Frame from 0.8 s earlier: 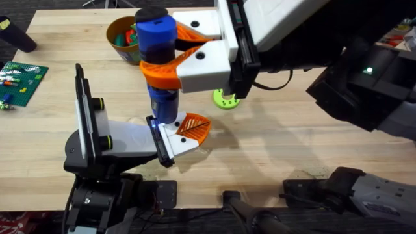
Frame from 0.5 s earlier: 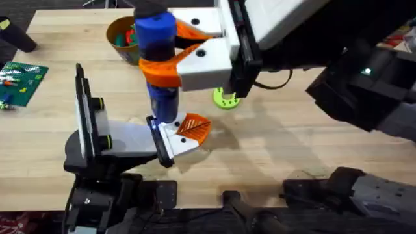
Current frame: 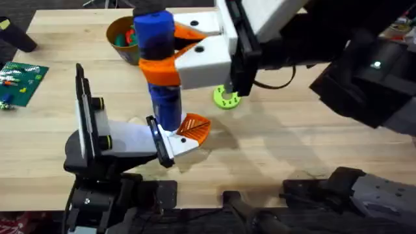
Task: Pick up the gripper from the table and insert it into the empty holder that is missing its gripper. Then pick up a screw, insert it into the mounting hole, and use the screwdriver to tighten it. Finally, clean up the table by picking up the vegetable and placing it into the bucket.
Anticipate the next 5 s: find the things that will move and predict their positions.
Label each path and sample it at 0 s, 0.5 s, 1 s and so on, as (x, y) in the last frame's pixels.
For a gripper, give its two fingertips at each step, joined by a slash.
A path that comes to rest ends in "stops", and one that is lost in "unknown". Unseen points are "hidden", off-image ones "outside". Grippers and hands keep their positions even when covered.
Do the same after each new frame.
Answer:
blue electric screwdriver: (160, 65) (164, 63) (167, 61) (171, 59) (170, 61) (169, 63) (167, 66) stops
right gripper: (140, 64)/(141, 36) (144, 65)/(144, 35) (148, 65)/(148, 35) (153, 66)/(151, 34) (152, 67)/(147, 35) (151, 68)/(142, 36) (148, 72)/(139, 41) (147, 74)/(138, 43) (147, 72)/(137, 41) stops

